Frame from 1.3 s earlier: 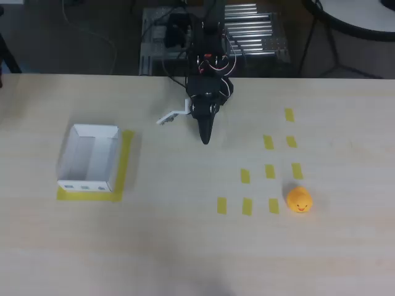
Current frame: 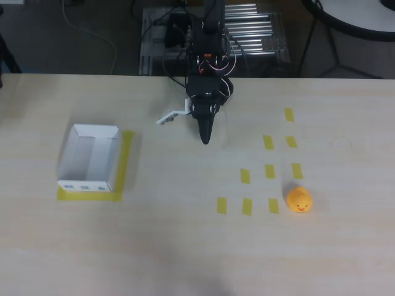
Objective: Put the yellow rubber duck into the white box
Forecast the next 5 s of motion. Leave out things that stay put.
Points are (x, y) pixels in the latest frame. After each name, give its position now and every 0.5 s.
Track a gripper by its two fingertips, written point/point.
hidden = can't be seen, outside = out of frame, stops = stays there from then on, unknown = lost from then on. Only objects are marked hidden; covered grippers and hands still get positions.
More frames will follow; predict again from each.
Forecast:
yellow rubber duck: (299, 200) (299, 200) (299, 200) (299, 200) (299, 200) (299, 200) (299, 200) (297, 199) (275, 181) (198, 136) (96, 105)
gripper: (206, 144)/(206, 144) (206, 144)/(206, 144) (206, 144)/(206, 144) (205, 144)/(205, 144) (228, 152)/(249, 166) (264, 171)/(301, 197) (281, 186)/(318, 213) (288, 193)/(308, 207) (295, 196)/(301, 201) (168, 110)/(166, 109) (94, 112)/(89, 112)

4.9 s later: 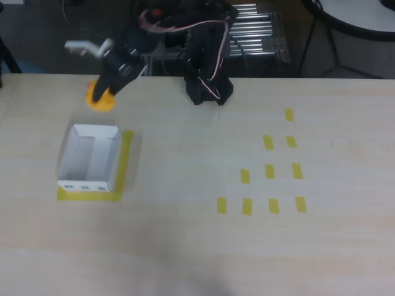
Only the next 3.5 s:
yellow rubber duck: (100, 96) (81, 139) (87, 153) (86, 159) stops
gripper: (101, 102)/(97, 101) (83, 142)/(78, 143) (92, 154)/(85, 158) (89, 155)/(74, 165) (90, 111)/(78, 108) (199, 111)/(199, 111) (207, 146)/(207, 146) (206, 146)/(206, 146)

